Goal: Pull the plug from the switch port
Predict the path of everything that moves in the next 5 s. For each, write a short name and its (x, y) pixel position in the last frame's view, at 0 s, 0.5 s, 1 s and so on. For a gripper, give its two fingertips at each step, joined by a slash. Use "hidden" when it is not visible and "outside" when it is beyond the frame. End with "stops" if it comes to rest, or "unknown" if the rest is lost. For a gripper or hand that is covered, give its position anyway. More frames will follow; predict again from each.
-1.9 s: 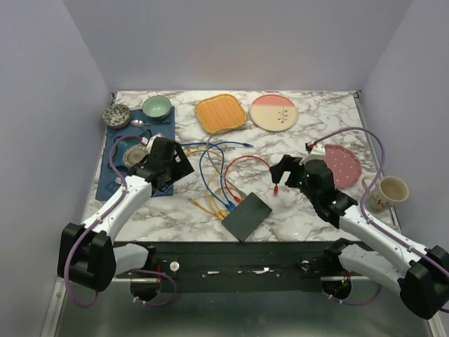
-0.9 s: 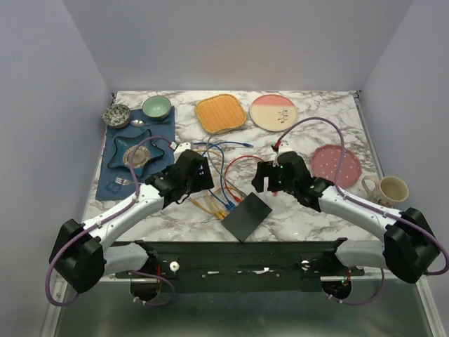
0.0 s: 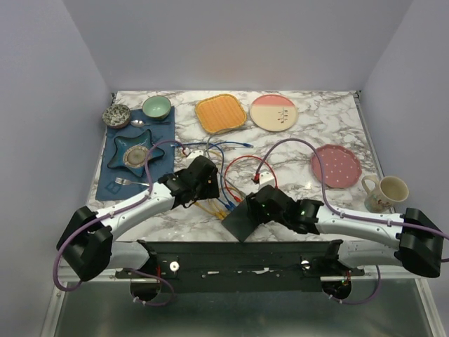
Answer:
black network switch: (247, 217) (247, 217) (250, 213) (257, 208) (270, 200) (271, 200) (270, 200) (272, 196) (272, 171) stops
grey ethernet cable: (215, 159) (215, 159) (213, 159) (211, 162) (209, 166) (211, 169) (211, 173) (205, 184) (215, 206) (220, 213) (218, 216)
red ethernet cable: (246, 171) (246, 171) (245, 170) (245, 166) (250, 161) (250, 161) (250, 162) (247, 164) (225, 175) stops
blue ethernet cable: (214, 167) (214, 167) (213, 168) (215, 168) (223, 165) (225, 167) (225, 169) (219, 174) (218, 184) (222, 188) (220, 188)
blue ethernet cable: (214, 162) (214, 162) (214, 161) (216, 160) (220, 161) (219, 164) (217, 167) (217, 168) (213, 176) stops
yellow ethernet cable: (210, 173) (210, 173) (211, 173) (213, 174) (218, 175) (221, 176) (223, 177) (222, 178) (224, 183) (229, 188) (229, 188)
yellow ethernet cable: (206, 209) (206, 209) (211, 210) (218, 211) (229, 209) (231, 209) (231, 209) (234, 211) (255, 209) (262, 211) (261, 211)
robot's left gripper: (197, 193)/(216, 191) (207, 200)/(224, 200) (216, 208)/(229, 211) (227, 208)/(239, 212) (241, 190)/(255, 196) (225, 162)/(241, 165) (235, 168)/(248, 172) (238, 184)/(239, 184) (240, 189)/(241, 190) (247, 190)/(248, 190) (233, 169)/(239, 168)
robot's right gripper: (247, 213)/(260, 207) (268, 221)/(268, 221) (271, 214)/(271, 214) (268, 198)/(268, 198) (267, 170)/(272, 170) (256, 198)/(260, 198) (252, 216)/(255, 215) (259, 213)/(262, 213) (272, 187)/(276, 187) (268, 161)/(272, 162) (281, 192)/(285, 194)

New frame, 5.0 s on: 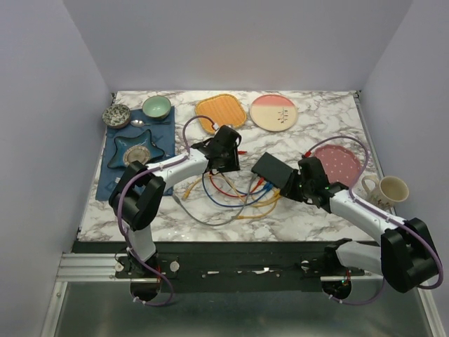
black network switch: (274, 171) (267, 163) (256, 157) (251, 155) (251, 156) (250, 158) stops
grey ethernet cable: (218, 216) (222, 214) (243, 215) (256, 216) (254, 216) (243, 220) (241, 220) (241, 220) (241, 220) (238, 221) (236, 221)
red ethernet cable: (225, 179) (221, 179) (216, 188) (214, 193) (212, 192) (209, 190) stops
blue ethernet cable: (220, 188) (217, 184) (217, 188) (217, 191) (215, 191) stops
blue ethernet cable: (216, 178) (215, 176) (216, 179) (216, 182) (214, 182) (211, 183) stops
yellow ethernet cable: (229, 188) (224, 186) (223, 190) (224, 193) (224, 193) (220, 192) stops
yellow ethernet cable: (261, 211) (259, 205) (262, 198) (265, 196) (259, 196) (254, 204) (250, 206) (248, 206) (248, 205) (249, 214) (250, 223)
robot's left gripper: (233, 169)/(239, 168) (238, 182)/(241, 182) (244, 186)/(246, 186) (234, 174)/(238, 174) (239, 171)/(243, 170) stops
robot's right gripper: (281, 192)/(285, 194) (276, 192)/(279, 193) (265, 172)/(270, 174) (269, 183)/(276, 185) (267, 186)/(268, 186) (259, 203)/(259, 203) (257, 212)/(271, 208) (257, 203)/(267, 202) (255, 197)/(264, 196) (258, 197)/(258, 197) (252, 220)/(252, 220)

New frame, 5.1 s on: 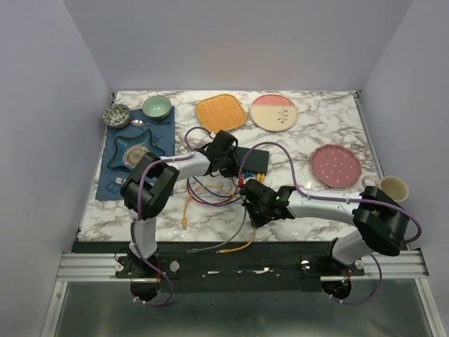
robot's left gripper: (239, 173)/(243, 171) (237, 171)/(241, 169) (236, 168)/(240, 166) (225, 155)/(243, 147) (207, 169)/(219, 160) (217, 160)/(223, 156) (225, 165)/(230, 161) (232, 168)/(236, 165) (233, 170)/(235, 165) stops
robot's right gripper: (253, 225)/(253, 225) (258, 230)/(258, 230) (252, 230)/(269, 214) (261, 174)/(272, 175) (249, 148)/(249, 148) (235, 136)/(235, 136) (236, 146)/(236, 146) (238, 155)/(238, 155) stops

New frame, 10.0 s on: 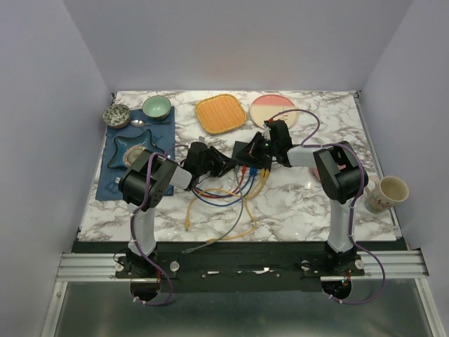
grey ethernet cable: (232, 220) (232, 220) (232, 220) (232, 220) (233, 220) (235, 220) (235, 220) (235, 220) (229, 226) (210, 224) (205, 221)
robot's left gripper: (233, 167)/(236, 163) (233, 167)/(236, 163) (235, 165)/(237, 164) (235, 168)/(236, 167) (237, 169)/(239, 166) (240, 166)/(240, 166) (239, 166)/(239, 166) (239, 169)/(239, 169) (230, 179)/(230, 179) (200, 170)/(200, 170) (192, 176)/(207, 163)
robot's right gripper: (237, 156)/(237, 156) (237, 156)/(237, 156) (237, 156)/(237, 156) (238, 156)/(238, 156) (238, 156)/(238, 156) (238, 156)/(238, 156) (244, 164)/(244, 164) (244, 167)/(244, 167) (244, 165)/(244, 165) (253, 156)/(253, 156) (253, 157)/(253, 157)

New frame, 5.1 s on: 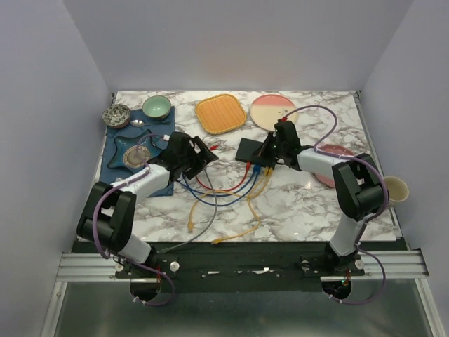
robot's left gripper: (202, 170)/(216, 158) (227, 164)/(238, 154) (238, 165)/(246, 157) (245, 166)/(252, 159) (246, 167)/(251, 160) stops
robot's right gripper: (254, 154)/(254, 154) (261, 132)/(261, 132) (261, 141)/(261, 141) (261, 142)/(261, 142) (259, 142)/(259, 142) (253, 152)/(253, 152) stops

